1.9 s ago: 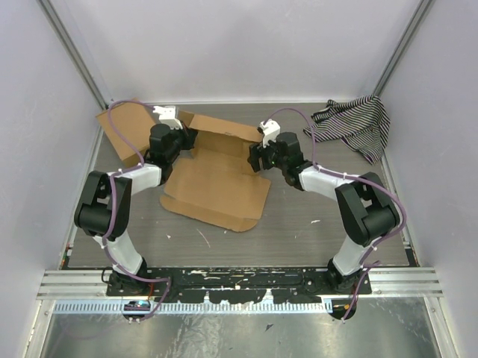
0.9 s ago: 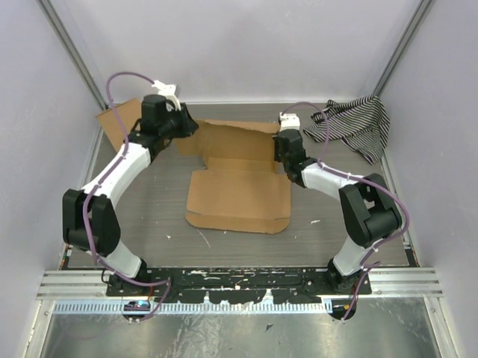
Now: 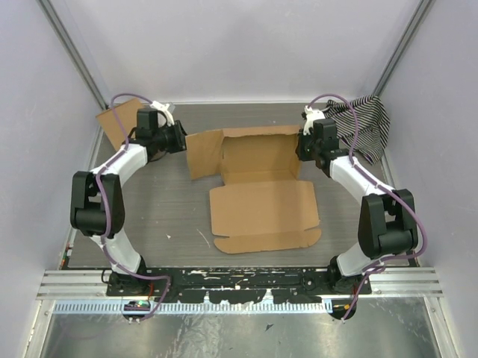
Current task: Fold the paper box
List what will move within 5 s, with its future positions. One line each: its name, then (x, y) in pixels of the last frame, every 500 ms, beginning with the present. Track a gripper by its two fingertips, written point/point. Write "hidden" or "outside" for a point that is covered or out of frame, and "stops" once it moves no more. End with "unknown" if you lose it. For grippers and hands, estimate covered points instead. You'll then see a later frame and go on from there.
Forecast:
brown cardboard box with flaps: (258, 188) (261, 189) (261, 192) (260, 192) (255, 189) (249, 192) (240, 201) (236, 207) (240, 210) (242, 205) (244, 202)
robot's left gripper: (191, 145)/(195, 144) (198, 154)/(203, 153) (208, 161)/(213, 161) (217, 158)/(222, 158) (216, 147)/(223, 147) (214, 148)/(220, 148) (205, 154)/(205, 154) (200, 156)/(201, 156) (203, 158)/(206, 159) (194, 165)/(199, 165) (187, 163)/(191, 163)
robot's right gripper: (297, 151)/(298, 151) (296, 151)/(297, 151) (295, 151)/(296, 151) (294, 151)/(295, 151) (293, 152)/(294, 152) (290, 155)/(291, 155) (284, 161)/(285, 162) (278, 165)/(279, 165) (277, 165)/(280, 166) (272, 154)/(283, 156) (272, 166)/(281, 167)

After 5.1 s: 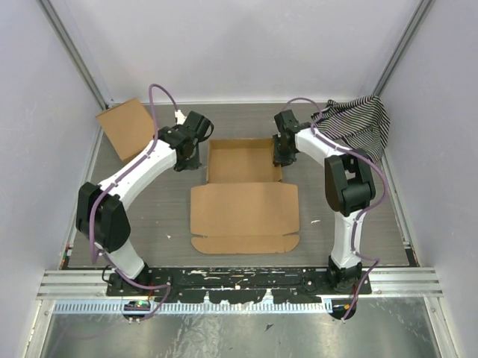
brown cardboard box with flaps: (245, 202) (254, 201) (264, 205) (264, 205) (264, 205) (266, 203) (266, 192) (259, 180) (258, 180) (258, 178) (247, 162)
robot's left gripper: (186, 167)/(190, 167) (185, 167)/(189, 167) (179, 161)/(184, 161) (189, 140)/(198, 140) (217, 149)/(227, 149) (221, 159)/(229, 159) (203, 184)/(204, 183) (194, 181)/(209, 177) (208, 147)/(220, 150) (214, 157)/(216, 158) (205, 176)/(205, 176)
robot's right gripper: (276, 165)/(280, 166) (282, 159)/(282, 159) (265, 159)/(270, 154) (267, 140)/(276, 136) (279, 154)/(288, 152) (282, 157)/(291, 155) (282, 155)/(291, 154) (277, 153)/(288, 153) (275, 157)/(285, 157) (277, 160)/(286, 160) (282, 153)/(291, 155)

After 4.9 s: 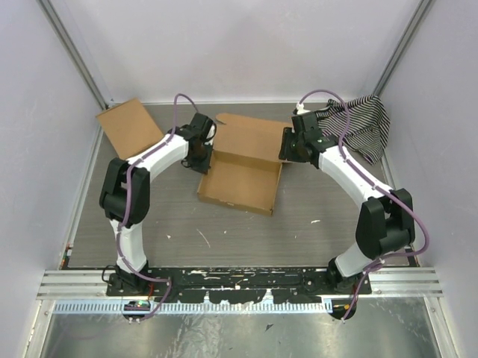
brown cardboard box with flaps: (246, 162) (247, 166) (247, 166) (246, 166) (246, 166) (246, 166) (246, 167) (245, 168) (246, 172) (246, 176) (244, 176)
robot's left gripper: (206, 173)/(206, 173) (202, 183)/(210, 183) (161, 162)/(182, 151) (173, 103)/(175, 102) (189, 135)/(199, 130) (195, 150)/(206, 146) (198, 152)/(208, 148) (200, 151)/(209, 147) (210, 144)/(220, 143) (216, 147)/(226, 147) (214, 153)/(215, 153)
robot's right gripper: (281, 155)/(291, 157) (289, 144)/(305, 151) (292, 141)/(305, 148) (305, 99)/(316, 106) (291, 138)/(308, 148) (288, 145)/(302, 154) (287, 147)/(295, 151) (289, 146)/(293, 148) (280, 146)/(284, 147) (277, 151)/(281, 151) (276, 153)/(281, 153)

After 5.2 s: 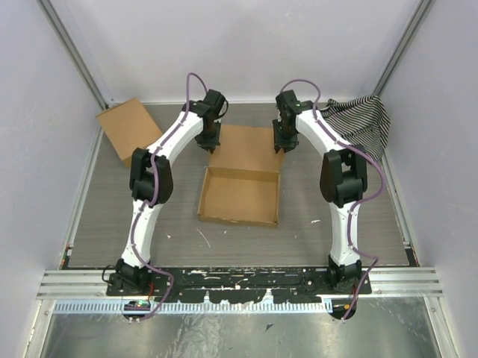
brown cardboard box with flaps: (243, 176) (239, 160) (240, 152) (241, 148) (245, 144) (250, 143) (252, 145) (252, 148) (251, 149) (251, 152) (248, 146)
robot's left gripper: (211, 151)/(211, 151) (204, 138)/(204, 138) (207, 133)/(207, 133) (209, 128)/(209, 128) (200, 129)/(211, 132) (169, 99)/(190, 100) (189, 115)/(205, 118) (194, 121)/(209, 123) (203, 123)/(207, 123) (207, 122)/(207, 122) (206, 114)/(206, 114)
robot's right gripper: (276, 152)/(282, 152) (280, 144)/(286, 145) (284, 126)/(291, 127) (286, 126)/(288, 127) (287, 125)/(287, 125) (296, 108)/(296, 108) (294, 118)/(294, 118) (293, 116)/(293, 116) (290, 119)/(290, 119) (287, 123)/(291, 122) (292, 127)/(304, 125)

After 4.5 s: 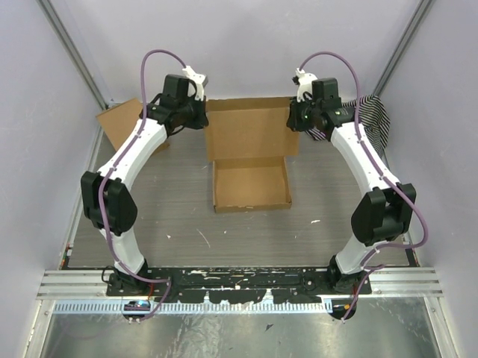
brown cardboard box with flaps: (251, 152) (247, 146) (247, 144) (249, 140) (252, 137) (252, 141) (250, 151) (252, 161) (253, 167) stops
robot's left gripper: (207, 122)/(207, 122) (206, 113)/(206, 113) (208, 114)/(208, 114) (215, 115)/(215, 115) (216, 98)/(216, 98) (215, 121)/(215, 121) (215, 133)/(215, 133) (197, 157)/(209, 159) (175, 158)/(196, 159) (201, 167)/(220, 169) (205, 169)/(222, 170)
robot's right gripper: (287, 124)/(291, 123) (293, 126)/(305, 124) (287, 124)/(293, 123) (290, 125)/(290, 125) (292, 104)/(292, 104) (288, 123)/(288, 123) (287, 131)/(288, 131) (286, 154)/(299, 154) (292, 156)/(312, 156) (290, 160)/(306, 165) (277, 164)/(290, 168)

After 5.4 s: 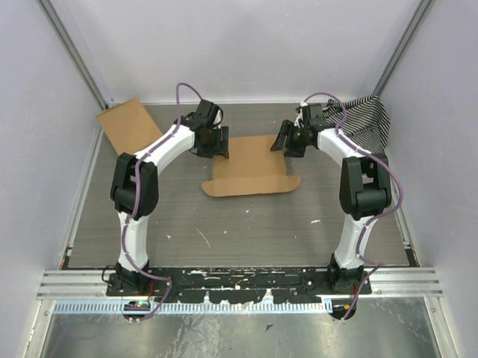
brown cardboard box with flaps: (250, 167) (245, 161) (241, 157) (241, 157) (241, 157) (241, 157) (241, 157) (241, 154) (241, 151) (239, 157) (239, 160)
robot's left gripper: (212, 157)/(227, 156) (206, 144)/(223, 142) (181, 161)/(200, 157) (189, 165)/(208, 163) (194, 168)/(213, 168) (195, 168)/(214, 169) (200, 173)/(218, 174) (204, 178)/(217, 179) (203, 169)/(216, 170) (199, 180)/(212, 181) (198, 180)/(211, 181)
robot's right gripper: (271, 150)/(283, 155) (265, 143)/(277, 149) (274, 148)/(293, 154) (269, 169)/(290, 171) (265, 175)/(285, 175) (264, 180)/(284, 180) (261, 181)/(280, 180) (261, 182)/(275, 181) (264, 178)/(276, 178) (262, 181)/(274, 181) (261, 185)/(273, 186)

